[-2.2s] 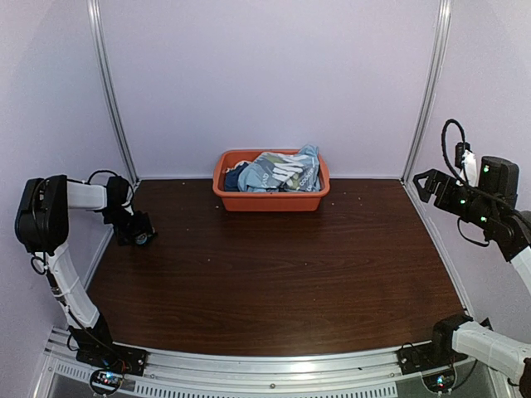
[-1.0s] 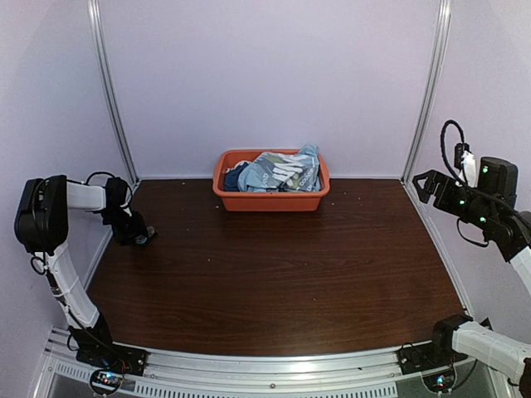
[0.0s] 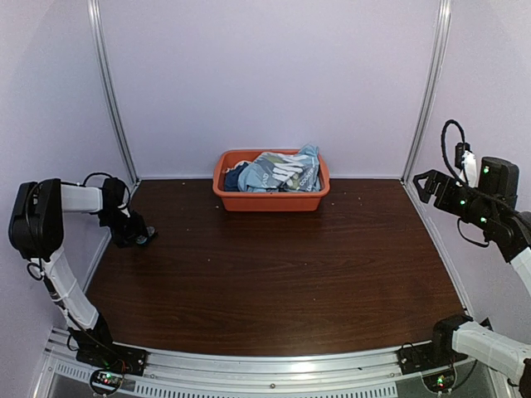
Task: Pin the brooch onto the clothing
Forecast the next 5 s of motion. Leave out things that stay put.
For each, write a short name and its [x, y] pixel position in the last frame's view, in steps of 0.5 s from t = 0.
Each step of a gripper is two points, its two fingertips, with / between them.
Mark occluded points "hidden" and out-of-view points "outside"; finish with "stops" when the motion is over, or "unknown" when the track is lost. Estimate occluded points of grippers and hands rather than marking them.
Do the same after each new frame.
robot's left gripper: [133, 245]/[148, 236] [133, 244]/[148, 236] [134, 244]/[147, 237] [135, 244]/[146, 238] [137, 243]/[147, 237] [134, 242]/[150, 233] [137, 218]/[161, 206] [211, 158]/[235, 151] [233, 178]/[256, 172] [237, 181]/[254, 177] [250, 178]/[251, 178]
robot's right gripper: [414, 178]/[440, 189] [414, 179]/[440, 189] [413, 179]/[439, 190] [413, 179]/[439, 190] [412, 180]/[438, 190] [412, 180]/[438, 190] [406, 182]/[433, 193] [404, 181]/[429, 192] [400, 183]/[426, 193] [397, 184]/[423, 194] [396, 185]/[422, 194]

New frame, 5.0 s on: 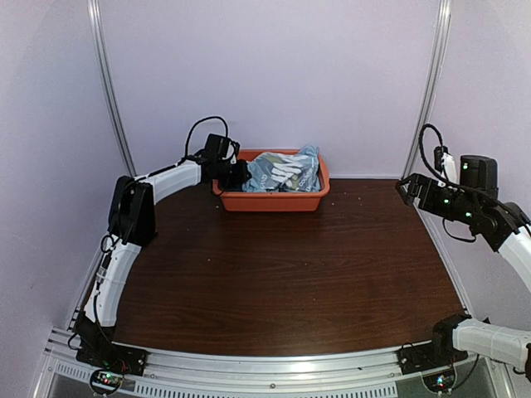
light blue printed T-shirt: [282, 172] [287, 167] [275, 172] [249, 192] [238, 193] [284, 197] [274, 261] [266, 292] [263, 291] stops
robot's left gripper: [251, 178]/[252, 177] [268, 148]/[269, 148] [268, 140]/[269, 139] [241, 160]/[242, 159] [225, 157]/[226, 156] [204, 158]/[205, 157] [198, 232]/[199, 232] [185, 250]/[205, 246] [157, 239]/[189, 232] [159, 259]/[191, 260] [160, 260]/[192, 264]
robot's right gripper: [396, 185]/[422, 194] [378, 193]/[403, 200] [312, 219]/[338, 205] [292, 211]/[315, 192] [293, 187]/[294, 186] [323, 145]/[324, 144] [315, 225]/[316, 224] [291, 264]/[299, 245] [282, 335]/[286, 312] [281, 356]/[284, 334] [285, 348]/[286, 341]

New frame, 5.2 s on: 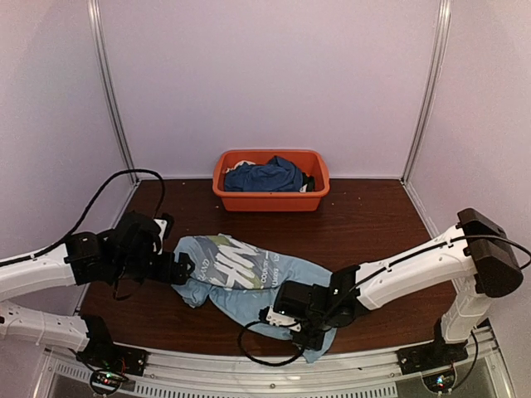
light blue printed T-shirt: [261, 289] [260, 284] [259, 281] [259, 281] [259, 281] [259, 280] [262, 277] [260, 278] stops
robot's left gripper: [163, 260]/[194, 266] [182, 275]/[212, 292] [181, 281]/[211, 300] [177, 285]/[204, 304] [190, 289]/[198, 295] [193, 277]/[194, 277] [182, 244]/[184, 244] [169, 265]/[170, 266] [154, 267]/[189, 279] [190, 259]/[217, 286] [193, 265]/[213, 296]
robot's right gripper: [298, 336]/[298, 335] [317, 299]/[318, 298] [312, 317]/[320, 300] [305, 317]/[313, 299] [306, 304]/[315, 286] [309, 304]/[311, 299] [336, 247]/[337, 246] [331, 267]/[332, 264] [320, 282]/[327, 267] [318, 283]/[328, 265] [321, 278]/[334, 258]

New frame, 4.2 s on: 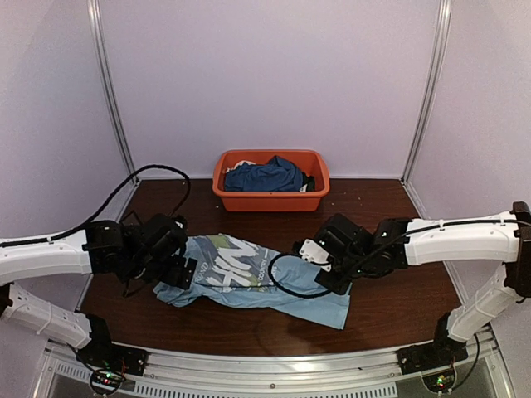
robot's left gripper: [160, 257]/[194, 270] [195, 265]/[218, 296] [194, 270]/[211, 301] [196, 281]/[210, 311] [198, 286]/[212, 318] [197, 285]/[212, 318] [198, 271]/[217, 306] [196, 262]/[218, 296] [194, 263]/[217, 296] [196, 267]/[218, 300] [195, 272]/[216, 305]
robot's right gripper: [319, 282]/[327, 266] [318, 283]/[329, 263] [325, 272]/[339, 252] [326, 285]/[339, 266] [319, 306]/[330, 286] [319, 306]/[330, 288] [320, 289]/[335, 268] [317, 273]/[342, 251] [330, 274]/[336, 268] [319, 294]/[333, 278] [316, 305]/[329, 289]

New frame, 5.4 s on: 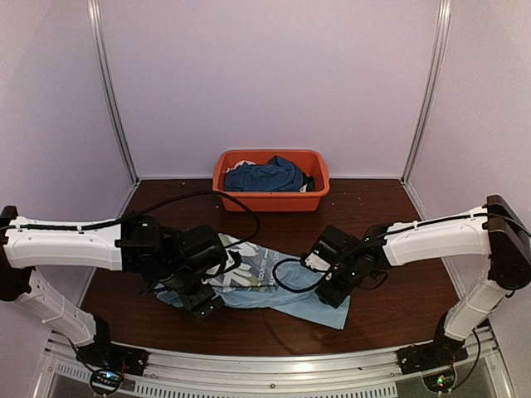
robot's right gripper: [322, 300]/[335, 284] [315, 299]/[332, 282] [323, 296]/[323, 295] [333, 282]/[333, 282] [355, 260]/[356, 259] [351, 264]/[355, 261] [315, 284]/[328, 269] [311, 293]/[321, 276] [310, 296]/[320, 280] [311, 293]/[322, 277] [311, 298]/[326, 276]

